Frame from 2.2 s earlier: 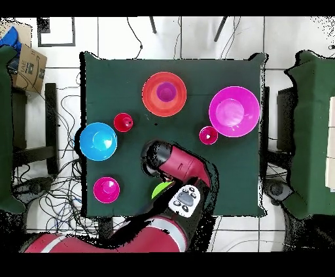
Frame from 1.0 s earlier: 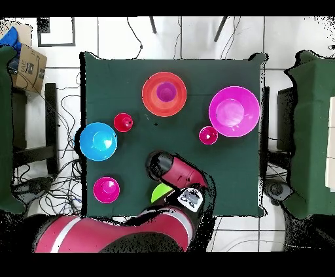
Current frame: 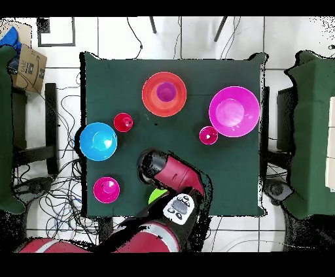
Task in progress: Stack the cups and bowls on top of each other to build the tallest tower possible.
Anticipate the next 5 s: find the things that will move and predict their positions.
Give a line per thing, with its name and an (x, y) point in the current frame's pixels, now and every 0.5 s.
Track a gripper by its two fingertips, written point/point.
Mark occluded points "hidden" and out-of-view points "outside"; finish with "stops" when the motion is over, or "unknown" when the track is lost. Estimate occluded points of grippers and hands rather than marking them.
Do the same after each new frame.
gripper: (163, 176)/(167, 185) (165, 177)/(168, 186) (169, 174)/(172, 184) (173, 168)/(176, 177) (174, 166)/(177, 175) (164, 176)/(167, 185) (163, 178)/(166, 187) (165, 178)/(168, 187) (168, 176)/(171, 185) (174, 173)/(177, 182) (170, 177)/(173, 186)

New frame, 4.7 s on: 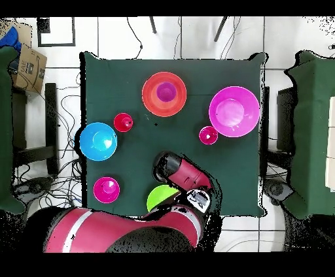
green bowl: (165, 203) (162, 207) (160, 211) (161, 206) (159, 204) (159, 203) (159, 203) (159, 203) (159, 203) (159, 202) (161, 202)
gripper: (175, 173)/(177, 182) (170, 178)/(172, 187) (160, 187)/(163, 196) (163, 186)/(166, 196) (165, 183)/(168, 192) (165, 174)/(167, 184) (165, 171)/(165, 181) (162, 176)/(163, 186) stops

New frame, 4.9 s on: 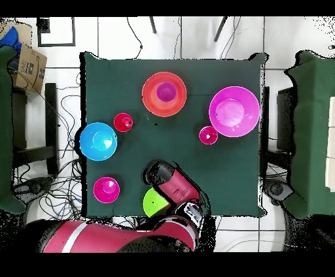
green bowl: (161, 202) (161, 202) (161, 202) (161, 202) (161, 201) (163, 200) (166, 197) (169, 193) (173, 183) (176, 175) (182, 172)
gripper: (164, 176)/(164, 186) (163, 178)/(163, 187) (163, 184)/(163, 184) (163, 184)/(163, 184) (166, 183)/(166, 183) (166, 182)/(166, 182) (167, 180)/(167, 180) (170, 175)/(170, 175) (173, 166)/(173, 166) (175, 157)/(175, 157) (182, 153)/(182, 153)

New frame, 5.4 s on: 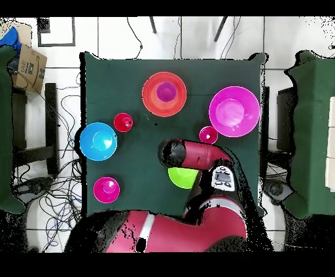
green bowl: (186, 171) (187, 170) (188, 170) (189, 170) (190, 170) (194, 167) (196, 167) (195, 170) (193, 164) (191, 154) (184, 144)
gripper: (184, 152)/(184, 152) (184, 152)/(184, 152) (183, 153)/(183, 153) (182, 154)/(182, 154) (181, 155)/(181, 155) (182, 152)/(182, 152) (184, 152)/(184, 152) (185, 156)/(185, 156) (183, 151)/(183, 151) (181, 139)/(181, 139) (176, 129)/(176, 129)

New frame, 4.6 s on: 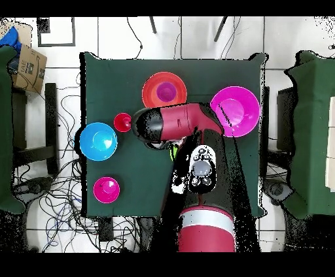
green bowl: (190, 151) (182, 141) (174, 133) (173, 131) (173, 133) (171, 124) (170, 114) (169, 109) (165, 107) (161, 101) (163, 94)
gripper: (181, 137)/(181, 137) (173, 126)/(173, 126) (165, 119)/(165, 119) (165, 122)/(165, 122) (166, 121)/(166, 121) (164, 108)/(164, 108) (163, 95)/(163, 95) (161, 93)/(161, 93) (157, 92)/(157, 92) (153, 83)/(153, 83) (155, 74)/(155, 74)

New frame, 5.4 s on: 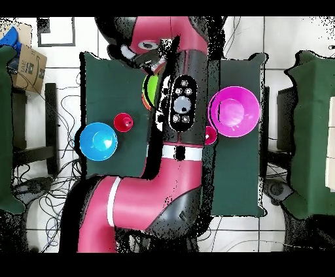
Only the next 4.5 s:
green bowl: (167, 90) (167, 89) (169, 88) (171, 87) (167, 87) (165, 83) (165, 79) hidden hidden hidden
gripper: (159, 72)/(159, 72) (158, 71)/(158, 71) (160, 69)/(160, 69) (162, 70)/(162, 70) (157, 70)/(157, 70) (156, 65)/(156, 65) (158, 63)/(158, 63) (159, 66)/(159, 66) (162, 65)/(162, 65) (162, 63)/(162, 63)

